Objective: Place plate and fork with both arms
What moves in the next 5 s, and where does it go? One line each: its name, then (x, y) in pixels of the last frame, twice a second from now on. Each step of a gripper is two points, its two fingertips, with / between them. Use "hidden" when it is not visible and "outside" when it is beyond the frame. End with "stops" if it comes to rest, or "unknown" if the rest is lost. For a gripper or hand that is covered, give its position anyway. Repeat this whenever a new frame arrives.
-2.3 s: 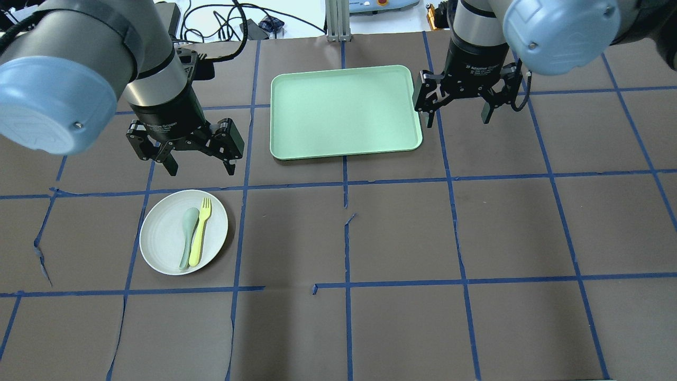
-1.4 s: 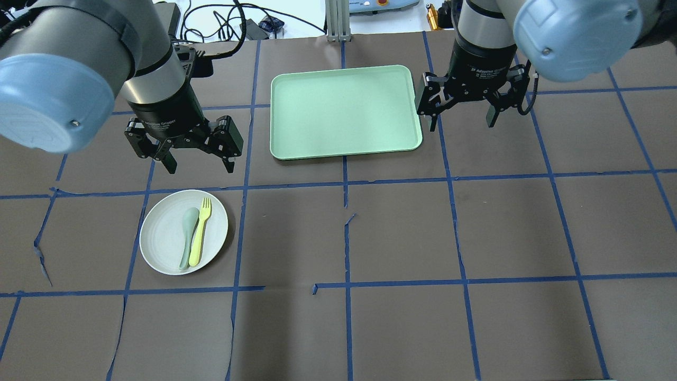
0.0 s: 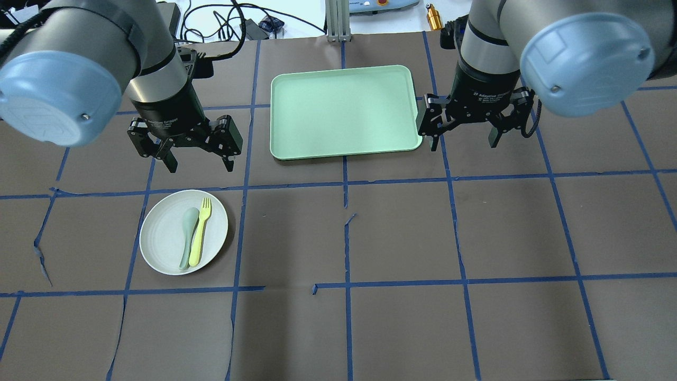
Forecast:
white round plate: (184, 232) (184, 232) (184, 232) (184, 232) (184, 232) (179, 231) (177, 213) (198, 164) (266, 121) (312, 101) (333, 106)
yellow plastic fork: (200, 232) (200, 232) (200, 232) (200, 232) (200, 232) (195, 231) (194, 212) (217, 163) (281, 121) (324, 101) (344, 106)
pale green spoon: (188, 234) (188, 234) (188, 234) (188, 234) (188, 234) (184, 235) (182, 215) (207, 167) (271, 126) (315, 106) (334, 110)
robot's left gripper: (178, 169)/(229, 167) (133, 169)/(183, 160) (98, 193)/(140, 184) (123, 222)/(155, 215) (133, 237)/(161, 232) (138, 242)/(148, 240) (134, 222)/(136, 222) (158, 173)/(160, 172) (227, 123)/(229, 122) (286, 113)/(287, 112) (303, 117)/(305, 116)

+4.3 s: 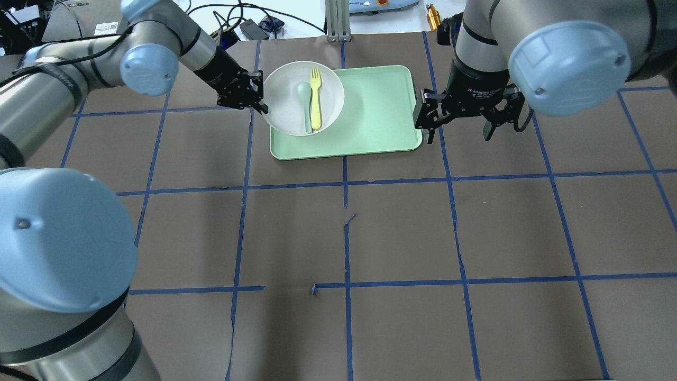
white round plate: (303, 98) (323, 103) (343, 108) stops
yellow plastic fork: (315, 98) (335, 103) (354, 108) (357, 112) stops
pale green spoon: (306, 104) (325, 108) (343, 112) (346, 115) (346, 115) (346, 115) (346, 115) (346, 115) (344, 116) (338, 116) (337, 115)
robot's left gripper: (263, 112)/(265, 112) (298, 114)/(299, 114) (307, 119)/(309, 118) (291, 108)/(309, 101) (219, 101)/(254, 92) (205, 117)/(241, 108) (208, 125)/(244, 116) stops
robot's right gripper: (432, 139)/(484, 136) (431, 139)/(483, 137) (430, 136)/(481, 134) (424, 121)/(474, 118) (397, 96)/(439, 95) (365, 94)/(389, 94) (359, 108)/(376, 108) (358, 115)/(375, 115) (354, 117)/(371, 118) (353, 118)/(371, 119) (358, 118)/(365, 118)

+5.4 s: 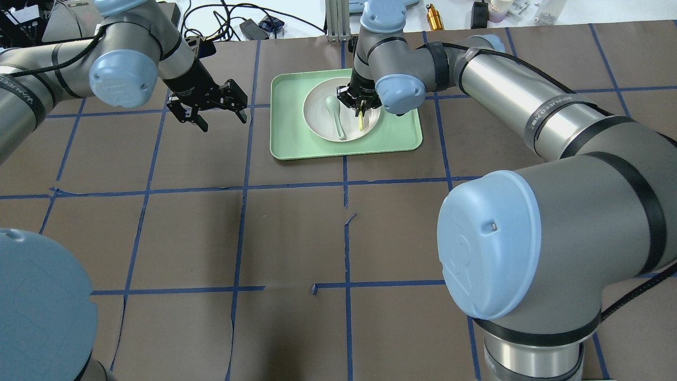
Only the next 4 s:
yellow plastic fork: (362, 106) (371, 107) (381, 107) (390, 108) (384, 109) stops
robot's left gripper: (208, 130)/(244, 121) (208, 128)/(244, 120) (209, 128)/(244, 120) (209, 129)/(245, 120) (208, 127)/(244, 119) (189, 129)/(231, 124) (170, 140)/(218, 134) (169, 137)/(218, 134) (193, 127)/(242, 123)
robot's right gripper: (359, 114)/(363, 114) (368, 96)/(371, 96) (386, 103)/(389, 103) (392, 107)/(396, 107) (383, 100)/(415, 98) (398, 94)/(439, 90) (411, 103)/(458, 99) (420, 126)/(471, 122) (430, 132)/(482, 126)

